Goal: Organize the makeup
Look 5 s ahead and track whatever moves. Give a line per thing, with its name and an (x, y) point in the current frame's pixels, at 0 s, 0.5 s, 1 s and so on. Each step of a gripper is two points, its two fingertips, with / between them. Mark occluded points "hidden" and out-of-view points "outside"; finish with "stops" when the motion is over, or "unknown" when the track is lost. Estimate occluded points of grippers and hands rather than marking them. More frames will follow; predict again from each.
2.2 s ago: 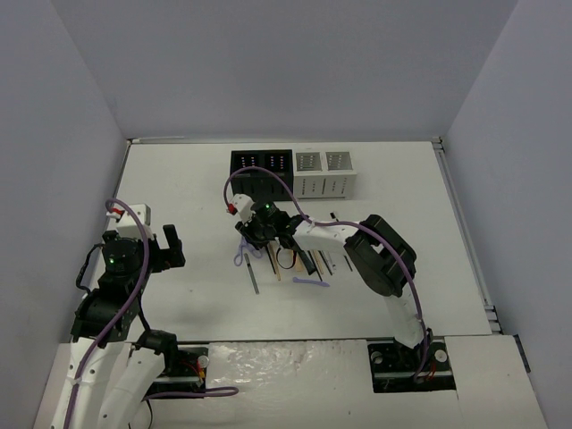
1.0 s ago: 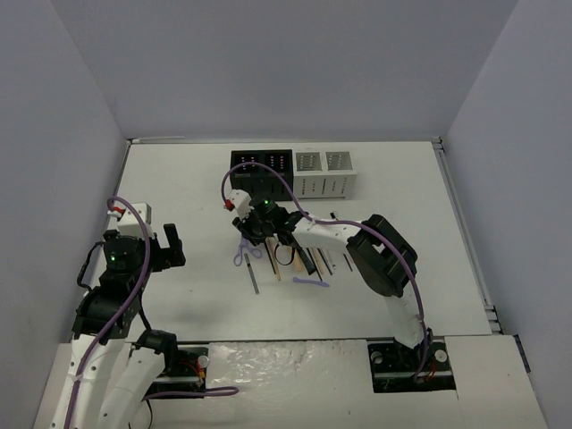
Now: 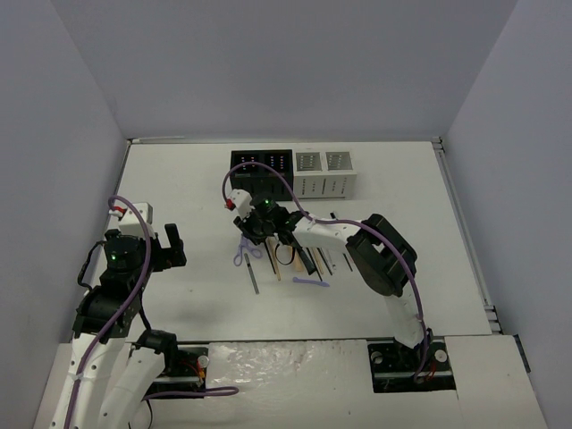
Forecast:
purple eyelash curler: (247, 248) (247, 248) (247, 248) (247, 248) (247, 248) (246, 248) (246, 247) (243, 238) (242, 231) (242, 226) (241, 223)
robot's left gripper: (143, 244)/(181, 241) (143, 244)/(181, 241) (143, 244)/(181, 241) (144, 244)/(181, 241) (144, 244)/(182, 241) (144, 244)/(182, 241) (144, 244)/(182, 241) (150, 244)/(187, 242) (176, 238)/(206, 233) (201, 231)/(220, 226) (220, 231)/(234, 227)
robot's right gripper: (246, 235)/(249, 230) (246, 235)/(249, 231) (247, 237)/(250, 234) (246, 238)/(250, 232) (247, 237)/(250, 233) (246, 236)/(248, 233) (245, 233)/(246, 231) (245, 223)/(246, 222) (251, 216)/(253, 215) (255, 213)/(256, 213) (253, 210)/(255, 210)

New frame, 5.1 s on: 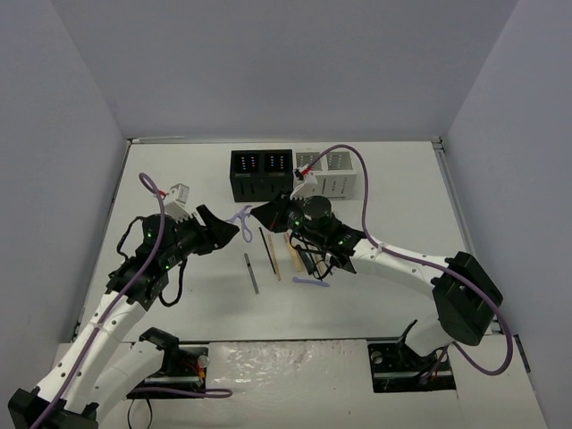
purple eyelash curler: (240, 223) (240, 222) (240, 217) (237, 192) (239, 156) (239, 163) (241, 166) (246, 172) stops
robot's left gripper: (224, 231)/(237, 227) (230, 224)/(238, 222) (236, 219)/(237, 218) (232, 187)/(234, 187) (239, 151)/(241, 151) (241, 160)/(242, 161) (243, 163)/(245, 164) (240, 153)/(252, 164) (197, 136)/(232, 150) (171, 210)/(208, 217) (167, 226)/(204, 232)
robot's right gripper: (253, 210)/(254, 210) (252, 211)/(253, 211) (253, 210)/(256, 210) (274, 201)/(301, 198) (319, 212)/(349, 208) (322, 224)/(353, 218) (320, 231)/(350, 224) (318, 234)/(349, 225) (300, 261)/(327, 250) (296, 290)/(315, 279) (290, 288)/(304, 276)

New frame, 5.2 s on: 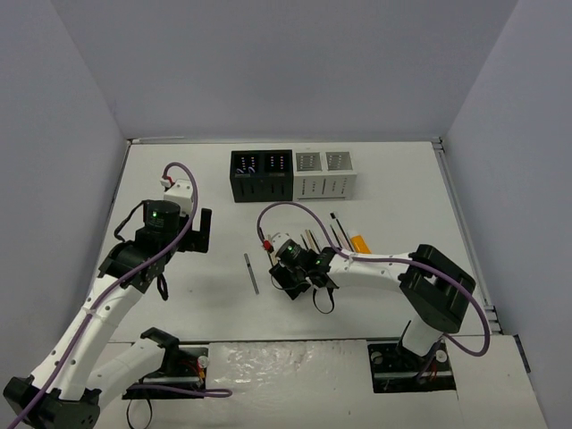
purple eyebrow razor: (311, 282) (311, 282) (311, 282) (311, 283) (310, 284) (310, 286) (301, 283) (265, 231) (246, 173) (244, 157) (243, 160)
robot's left gripper: (167, 226)/(204, 232) (166, 226)/(203, 232) (168, 227)/(205, 233) (169, 227)/(205, 233) (167, 226)/(204, 232) (162, 225)/(200, 230) (161, 225)/(198, 229) (157, 223)/(195, 226) stops
robot's right gripper: (290, 289)/(302, 277) (288, 289)/(298, 279) (289, 288)/(299, 281) (288, 290)/(301, 279) (297, 291)/(307, 278) (301, 291)/(307, 282) (300, 288)/(302, 285) (260, 228)/(262, 225) (242, 156)/(245, 154) (236, 151)/(239, 149) (241, 155)/(244, 154)

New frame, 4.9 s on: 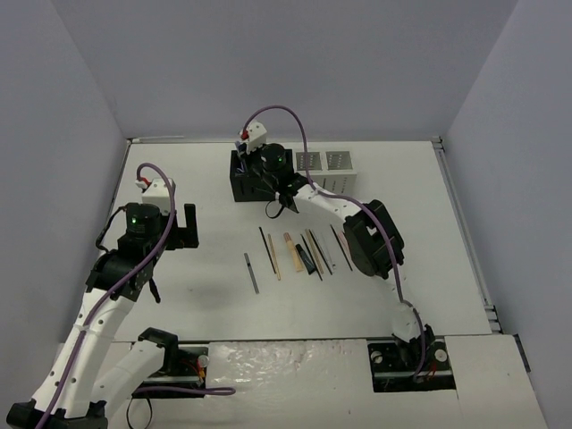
purple eyebrow razor: (242, 158) (248, 172) stops
pink makeup brush: (344, 242) (344, 242) (344, 242) (344, 242) (344, 242) (344, 242) (343, 242) (342, 241) (305, 204) (263, 163) (248, 160)
robot's right gripper: (240, 155)/(243, 153) (240, 160)/(250, 154) (281, 166)/(295, 160) (339, 234)/(350, 232) (344, 243)/(349, 242) (341, 241)/(346, 240) (341, 242)/(347, 240) (341, 240)/(343, 239) (300, 195)/(302, 194) (253, 153)/(256, 152) (241, 149)/(243, 147)

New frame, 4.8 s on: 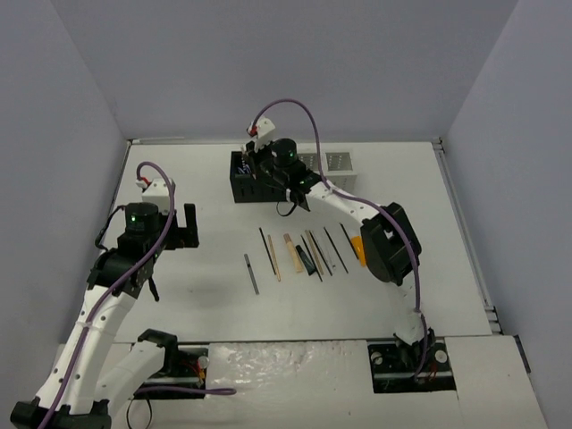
grey makeup pencil: (251, 273) (251, 273) (251, 273) (251, 273) (251, 273) (251, 273) (251, 273) (251, 273) (251, 274) (254, 250) hidden
robot's left gripper: (158, 226)/(195, 227) (158, 226)/(195, 227) (159, 226)/(196, 227) (159, 226)/(195, 227) (159, 226)/(196, 227) (167, 231)/(202, 227) (208, 251)/(241, 246) (235, 270)/(256, 267) (246, 267)/(254, 265) (249, 258)/(252, 258) (271, 157)/(274, 157)
robot's right gripper: (244, 155)/(246, 154) (242, 145)/(244, 144) (244, 153)/(247, 152) (247, 156)/(256, 150) (300, 175)/(318, 168) (333, 234)/(355, 230) (340, 234)/(373, 232) (362, 234)/(397, 233) stops

